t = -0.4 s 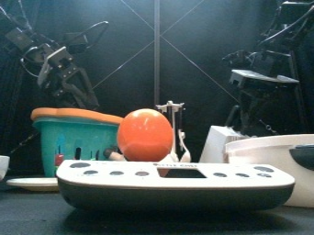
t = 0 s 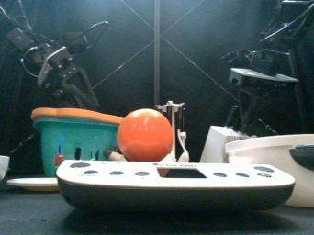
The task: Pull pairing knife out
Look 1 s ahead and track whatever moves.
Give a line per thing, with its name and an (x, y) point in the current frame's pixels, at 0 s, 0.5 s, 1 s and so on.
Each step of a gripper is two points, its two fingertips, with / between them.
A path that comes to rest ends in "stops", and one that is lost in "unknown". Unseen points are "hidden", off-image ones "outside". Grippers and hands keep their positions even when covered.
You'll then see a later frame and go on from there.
paring knife with black handle: (242, 135) (244, 125) (249, 114)
right gripper: (242, 126)/(247, 127) (244, 115)/(249, 117) (249, 104)/(254, 105)

